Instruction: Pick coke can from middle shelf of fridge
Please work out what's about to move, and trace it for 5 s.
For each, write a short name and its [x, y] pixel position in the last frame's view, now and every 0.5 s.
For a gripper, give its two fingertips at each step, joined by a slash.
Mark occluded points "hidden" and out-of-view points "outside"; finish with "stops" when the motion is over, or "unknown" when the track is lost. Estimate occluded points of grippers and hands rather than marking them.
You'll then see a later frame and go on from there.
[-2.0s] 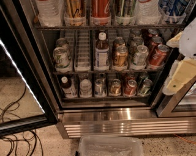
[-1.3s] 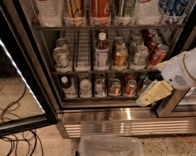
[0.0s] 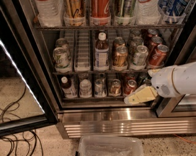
robot gripper with yellow fingers: [126, 102]/[148, 72] [121, 105]/[150, 82] [120, 102]/[148, 84] [121, 96]/[145, 83] [127, 90]/[143, 81] [131, 85]/[143, 79] [134, 81]/[147, 76] [138, 78]/[151, 72] [142, 75]/[156, 70] [146, 71]/[161, 67] [144, 72]/[167, 65]

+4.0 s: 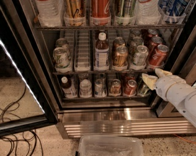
robot gripper with yellow fingers: [142, 75]/[156, 70] [146, 71]/[161, 67] [144, 72]/[167, 65] [141, 74]/[171, 63] [140, 72]/[170, 62] [143, 69]/[170, 60] [145, 66]/[170, 58] [147, 64]/[170, 57] [148, 62]/[168, 57] [148, 61]/[169, 56] [147, 60]/[169, 56]

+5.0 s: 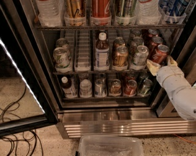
red coke can: [159, 56] [158, 56] [158, 56] [158, 55] [158, 55] [158, 55] [159, 53] [159, 51] [158, 51] [155, 56] [152, 60]
red coke can: [153, 47] [153, 47] [153, 47] [153, 47] [153, 47] [153, 47] [154, 48] [154, 48] [153, 46] [155, 50] [157, 53]
red coke can: [150, 39] [150, 39] [150, 39] [150, 39] [150, 39] [150, 39] [150, 40] [150, 40] [149, 38] [151, 42] [153, 45]
red coke can: [146, 32] [146, 32] [146, 32] [146, 32] [146, 32] [146, 32] [146, 33] [146, 33] [145, 32] [147, 34] [149, 37]
robot gripper with yellow fingers: [147, 60]/[169, 56] [147, 59]/[168, 55] [147, 58]/[168, 54] [147, 57]/[168, 53] [148, 56]/[168, 53] [148, 56]/[168, 53] [149, 53]/[169, 51] [150, 50]/[170, 49] [148, 50]/[169, 48] [145, 55]/[166, 52] [142, 60]/[162, 56]

